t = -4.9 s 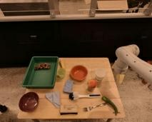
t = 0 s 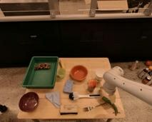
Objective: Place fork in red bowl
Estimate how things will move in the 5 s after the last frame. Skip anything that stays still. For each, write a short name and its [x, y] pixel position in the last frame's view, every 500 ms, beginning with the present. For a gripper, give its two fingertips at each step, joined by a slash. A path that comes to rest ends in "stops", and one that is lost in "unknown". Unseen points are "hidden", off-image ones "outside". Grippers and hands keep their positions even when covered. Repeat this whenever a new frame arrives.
metal fork: [94, 107] [94, 107] [94, 107] [94, 107] [94, 107] [95, 107] [96, 108] [97, 108] [98, 108] [99, 108] [100, 108]
robot's right gripper: [113, 104]/[102, 90] [114, 105]/[103, 90] [113, 109]/[101, 94] [111, 112]/[97, 98] [107, 115]/[94, 101] [105, 117]/[92, 103] [102, 113]/[95, 105] [101, 112]/[96, 107] [100, 111]/[99, 110] [102, 111]/[101, 109] [104, 108]/[102, 106]

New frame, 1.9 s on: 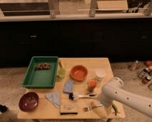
metal fork: [94, 107] [95, 107] [96, 107] [97, 108] [98, 108] [99, 108] [100, 108] [99, 107] [97, 104] [95, 101] [93, 98]
robot's right gripper: [108, 115]/[94, 100] [106, 116]/[92, 102] [103, 114]/[94, 104] [101, 112]/[95, 106] [99, 110]/[98, 109] [102, 110]/[101, 109] [103, 108]/[102, 107] [103, 106]/[102, 105] [103, 102]/[102, 101] [100, 96]/[99, 95] [99, 92]/[98, 91]

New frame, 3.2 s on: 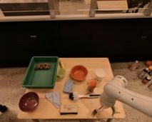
metal fork: [100, 108] [98, 106] [96, 103] [94, 100] [93, 97] [91, 94] [89, 91] [87, 88] [85, 85] [83, 82] [81, 79]
robot's right gripper: [104, 108]/[102, 106] [103, 104]/[102, 103] [102, 100]/[101, 99] [100, 96]/[99, 95] [98, 90]/[97, 89] [96, 87]/[95, 86] [92, 84]/[92, 83] [90, 81]/[90, 80] [88, 79]/[87, 78] [87, 78]/[86, 77] [85, 77]/[85, 76]

